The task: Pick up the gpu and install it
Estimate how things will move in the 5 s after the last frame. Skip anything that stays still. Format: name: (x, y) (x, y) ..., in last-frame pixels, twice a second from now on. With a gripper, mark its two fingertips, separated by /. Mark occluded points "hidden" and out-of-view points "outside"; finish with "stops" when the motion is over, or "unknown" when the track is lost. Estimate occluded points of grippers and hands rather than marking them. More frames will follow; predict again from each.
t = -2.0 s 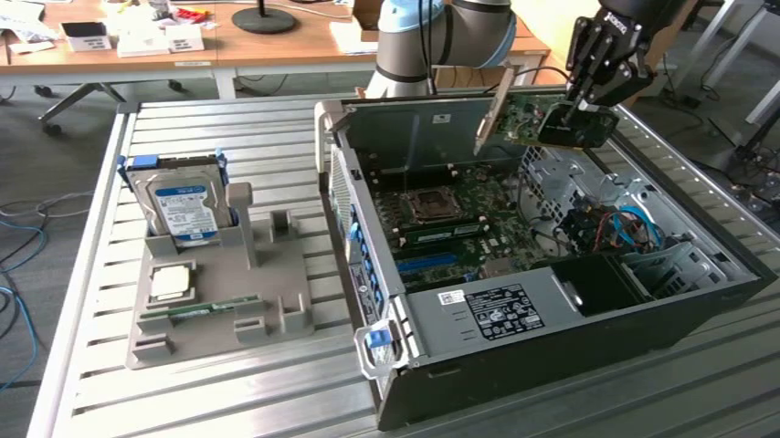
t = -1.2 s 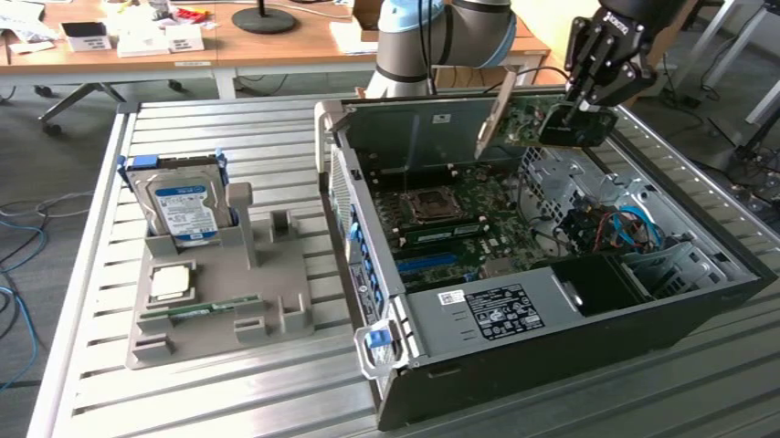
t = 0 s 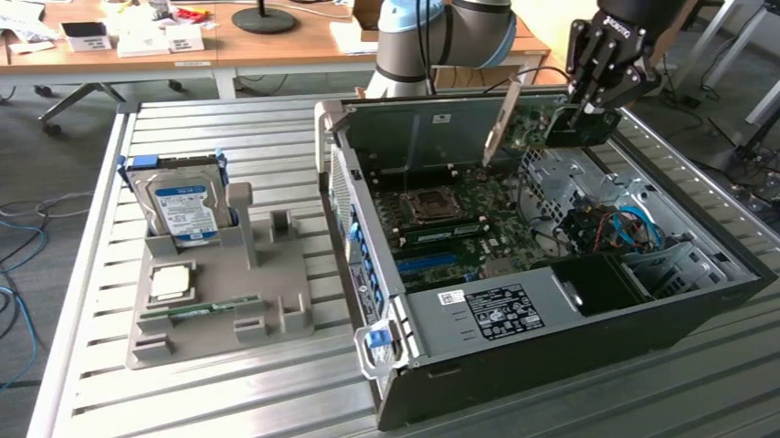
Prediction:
green graphics card with black fan: (552, 123) (551, 124) (550, 125) (547, 126) (542, 127) (536, 128) (535, 129) stops
gripper: (570, 115)/(577, 124) (569, 117)/(576, 125) (567, 117)/(574, 126) (566, 117)/(573, 126) (559, 118)/(566, 127) (553, 119)/(560, 128) (552, 119)/(559, 128) stops

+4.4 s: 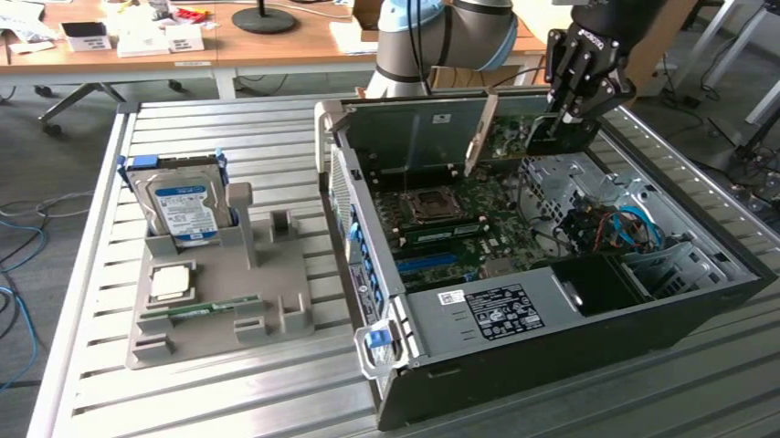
green graphics card with black fan: (531, 134) (531, 134) (531, 135) (530, 136) (527, 137) (523, 139) (520, 142) stops
gripper: (550, 124)/(557, 133) (550, 124)/(557, 133) (550, 125)/(556, 134) (549, 128)/(555, 136) (547, 128)/(553, 137) (540, 129)/(547, 138) (537, 132)/(544, 141) stops

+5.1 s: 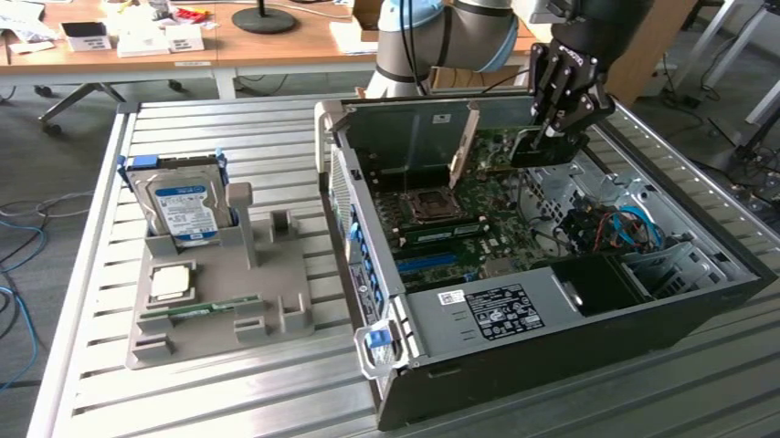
green graphics card with black fan: (517, 146) (515, 146) (510, 147) (505, 148) (500, 148) (497, 148) (495, 148) (494, 148) (492, 149) (488, 150) (485, 150)
gripper: (534, 137)/(540, 146) (532, 137)/(539, 146) (527, 138)/(533, 147) (522, 138)/(528, 148) (516, 139)/(522, 148) (513, 140)/(519, 149) (513, 140)/(519, 149) (512, 140)/(518, 149) (509, 140)/(515, 149) (505, 140)/(511, 150) (503, 141)/(508, 150)

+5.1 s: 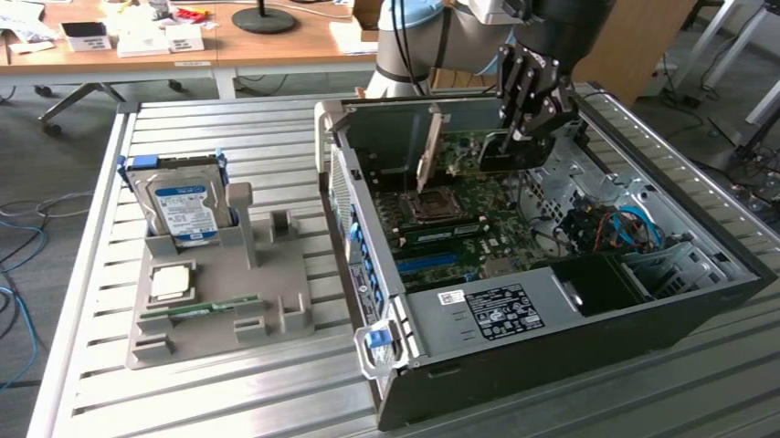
green graphics card with black fan: (485, 150) (487, 153) (487, 156) (487, 156) (487, 158) (485, 159) (485, 159) (484, 161) stops

